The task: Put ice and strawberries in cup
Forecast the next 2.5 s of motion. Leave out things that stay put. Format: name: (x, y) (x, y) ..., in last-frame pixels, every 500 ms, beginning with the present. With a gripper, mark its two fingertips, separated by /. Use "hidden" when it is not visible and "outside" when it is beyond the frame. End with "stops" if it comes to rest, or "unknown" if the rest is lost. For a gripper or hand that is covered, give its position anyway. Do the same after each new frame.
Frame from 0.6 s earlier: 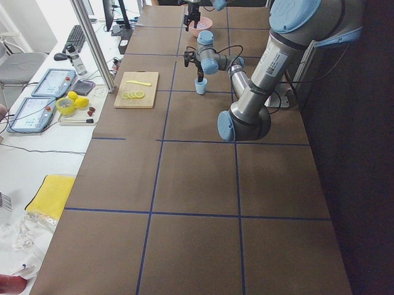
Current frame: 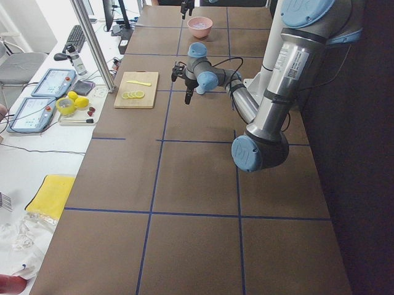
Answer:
right gripper: (187, 104)/(188, 103) (172, 136)/(173, 134) (173, 155)/(175, 154) (177, 174)/(180, 172) (181, 192)/(184, 191) (178, 199)/(182, 198)

